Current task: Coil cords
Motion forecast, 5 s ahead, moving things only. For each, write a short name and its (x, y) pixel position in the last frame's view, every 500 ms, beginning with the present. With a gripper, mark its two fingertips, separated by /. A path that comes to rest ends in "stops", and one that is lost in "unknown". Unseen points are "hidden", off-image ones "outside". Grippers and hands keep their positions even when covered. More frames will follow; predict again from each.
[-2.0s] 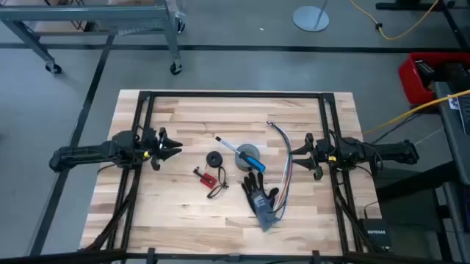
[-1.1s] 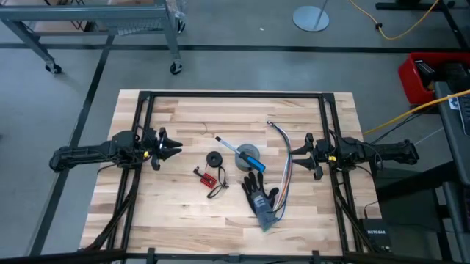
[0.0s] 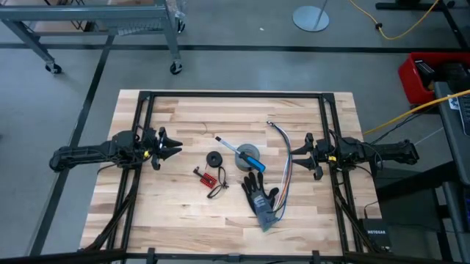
robot's left gripper: (183, 145)/(182, 150) (182, 140)/(182, 144) (181, 135)/(181, 139) (182, 134)/(184, 137) (187, 148)/(190, 148) (192, 149)/(196, 149) (199, 158)/(204, 158) (206, 161)/(212, 161) (209, 161)/(211, 161) (209, 158)/(210, 158) (208, 153)/(210, 153)
robot's right gripper: (291, 162)/(290, 154) (291, 152)/(291, 145) (292, 145)/(293, 138) stops

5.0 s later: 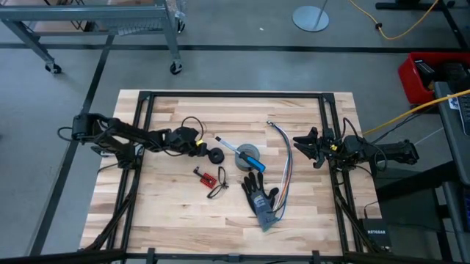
black spool of red wire: (216, 155) (214, 150) (214, 149) (208, 146) (204, 140) (200, 136) (198, 135) (197, 134) (191, 131) (185, 127) (185, 127)
robot's left gripper: (208, 153)/(210, 153) (207, 145)/(209, 145) (206, 144)/(208, 143) (197, 157)/(200, 156) (201, 153)/(204, 152) (201, 138)/(203, 138) (197, 131)/(200, 131) (189, 130)/(192, 131) (183, 132)/(186, 133) (168, 122)/(172, 122) (173, 126)/(176, 128)

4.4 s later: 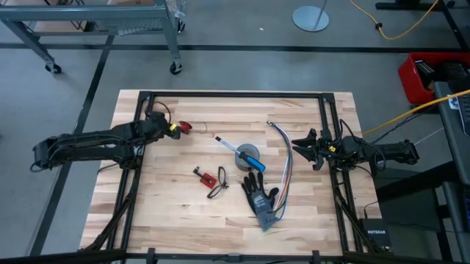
robot's left gripper: (170, 124)/(173, 125) (172, 126)/(176, 128) (177, 126)/(179, 130) (178, 126)/(180, 130) (178, 120)/(180, 124) (179, 120)/(180, 124) (179, 119)/(180, 124) (180, 124)/(181, 128) (183, 124)/(183, 125) stops

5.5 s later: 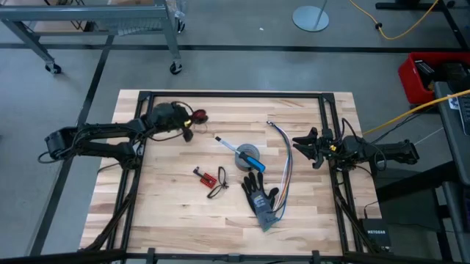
black spool of red wire: (199, 117) (214, 115) (233, 119) (236, 122) (238, 124) (240, 126) (245, 126) (248, 129) (248, 136) (247, 144) (246, 155)
robot's left gripper: (198, 119)/(198, 119) (210, 117)/(210, 117) (228, 120)/(228, 120) (233, 120)/(233, 120) (233, 125)/(233, 125) (233, 129)/(233, 129) (237, 129)/(237, 129) (240, 131)/(240, 131) (240, 138)/(240, 138) (241, 146)/(241, 146) (241, 155)/(241, 155)
robot's right gripper: (293, 145)/(292, 140) (293, 143)/(292, 137) (277, 145)/(276, 138) (255, 147)/(256, 140) (240, 148)/(241, 140) (240, 146)/(241, 139) (240, 148)/(240, 141) (240, 146)/(240, 142) stops

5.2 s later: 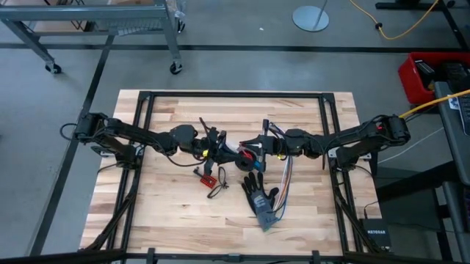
black spool of red wire: (246, 159) (244, 158) (233, 131) (234, 137) (235, 144) (234, 153) (230, 153) (224, 147) (215, 134) (213, 130) (219, 141)
robot's left gripper: (241, 159)/(241, 159) (239, 156)/(239, 156) (229, 130)/(229, 130) (229, 130)/(229, 130) (229, 145)/(229, 145) (228, 154)/(228, 154) (227, 160)/(227, 160) (221, 147)/(221, 147) (212, 135)/(212, 135) (207, 122)/(207, 122) (212, 132)/(212, 132)
robot's right gripper: (240, 143)/(240, 143) (241, 142)/(241, 141) (247, 154)/(247, 153) (236, 156)/(236, 155) (234, 136)/(234, 136) (224, 114)/(225, 114) (223, 103)/(223, 103) (240, 128)/(240, 128) (247, 148)/(247, 148) (238, 157)/(238, 157) (224, 141)/(224, 141)

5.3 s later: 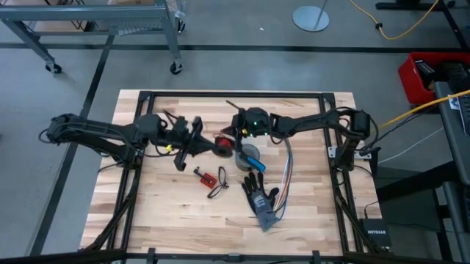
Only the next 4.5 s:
black spool of red wire: (223, 147) (217, 153) (210, 159) (204, 163) (198, 149) (203, 131) (216, 111) (220, 106) (222, 120) (219, 148)
robot's left gripper: (216, 147)/(216, 147) (216, 161)/(216, 161) (211, 164)/(211, 164) (203, 163)/(203, 163) (199, 149)/(199, 149) (205, 132)/(205, 132) (214, 113)/(214, 113) (215, 108)/(215, 108) (213, 119)/(213, 119) (212, 146)/(212, 146)
robot's right gripper: (222, 132)/(222, 131) (218, 113)/(218, 113) (214, 109)/(214, 109) (218, 122)/(218, 122) (228, 148)/(228, 148) (229, 171)/(229, 171) (227, 172)/(227, 172) (220, 151)/(220, 151) (218, 145)/(218, 145) (219, 131)/(219, 131)

